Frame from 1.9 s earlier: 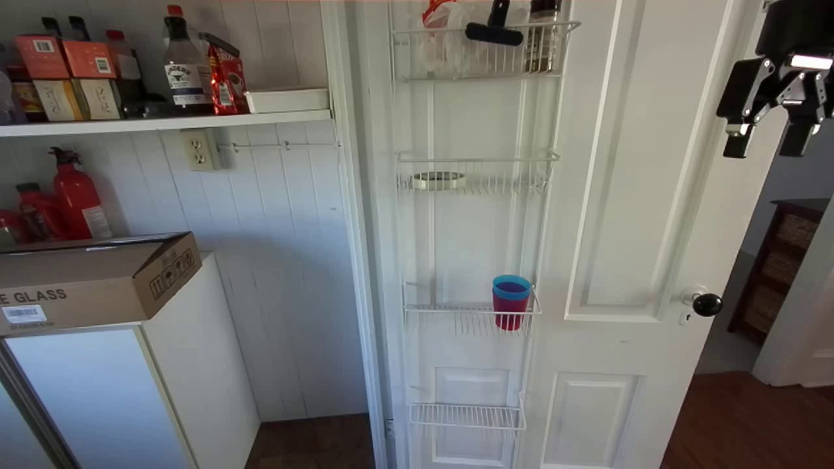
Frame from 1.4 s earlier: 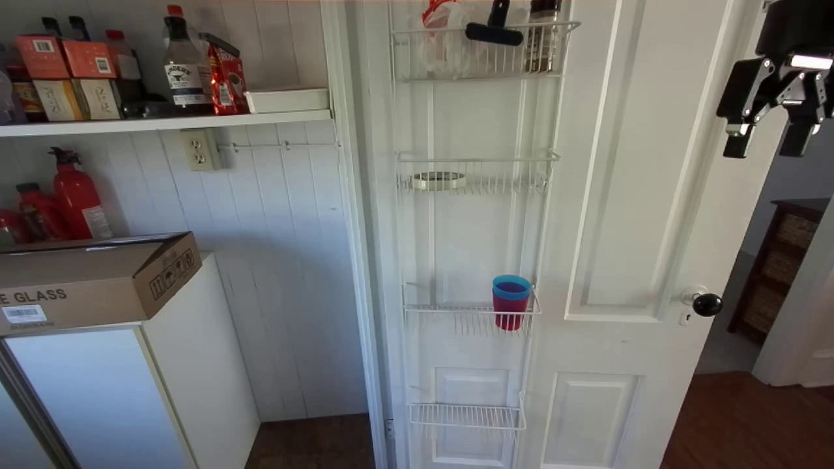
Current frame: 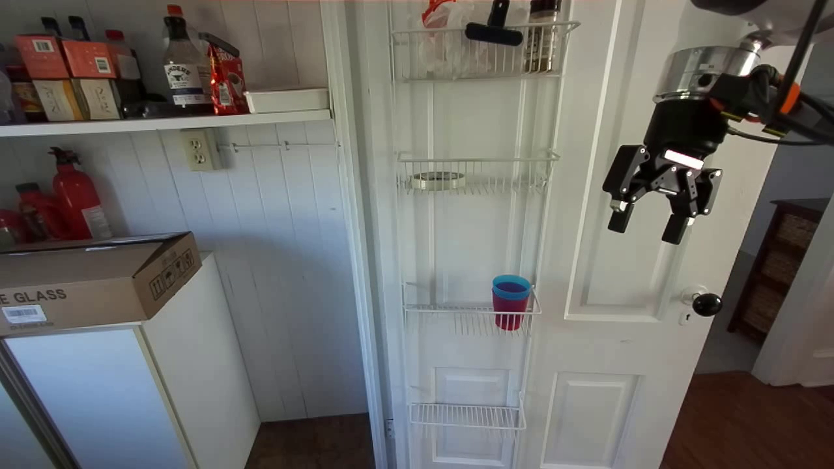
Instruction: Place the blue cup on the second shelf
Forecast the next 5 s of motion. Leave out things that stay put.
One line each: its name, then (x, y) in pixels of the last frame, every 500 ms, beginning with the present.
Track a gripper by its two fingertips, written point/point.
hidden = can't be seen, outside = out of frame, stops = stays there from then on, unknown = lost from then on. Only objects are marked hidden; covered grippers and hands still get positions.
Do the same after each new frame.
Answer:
blue plastic cup: (509, 300) (509, 300) (509, 300) (509, 300) (509, 300) (509, 300) (508, 299) (506, 299) (511, 298) (507, 290) (507, 280)
gripper: (668, 242)/(617, 232) (617, 279)/(572, 257) (574, 287)/(539, 259) (550, 292)/(520, 265) (541, 293)/(515, 272) (529, 293)/(516, 282) (540, 301)/(517, 285) (532, 293)/(524, 289) (533, 290)/(532, 290) (534, 277)/(533, 277) (521, 270)/(521, 269)

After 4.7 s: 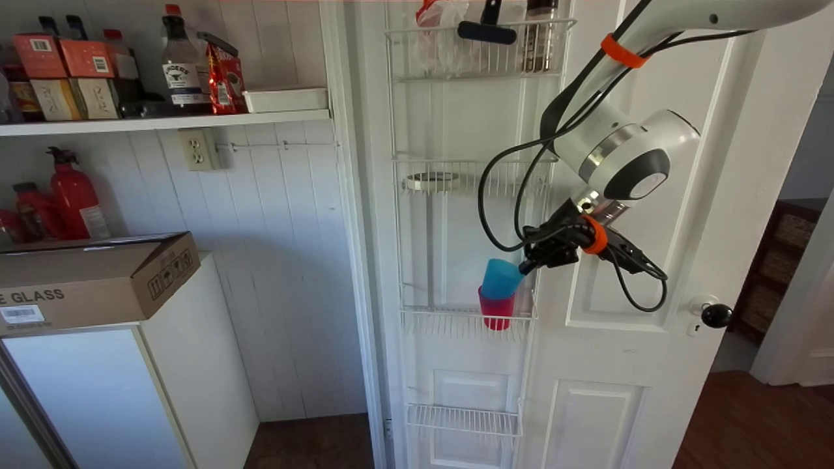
blue plastic cup: (500, 283) (512, 277) (526, 262) (551, 251) (573, 230) (587, 195) (600, 160) (598, 132) (585, 108) (552, 120) (537, 144)
gripper: (523, 272)/(523, 271) (530, 270)/(529, 270) (549, 252)/(549, 252) (576, 241)/(576, 241) (591, 232)/(590, 231) (618, 199)/(618, 199) (622, 154)/(622, 153) (636, 111)/(636, 110) (610, 101)/(609, 100) (578, 109)/(578, 108) (558, 131)/(558, 131)

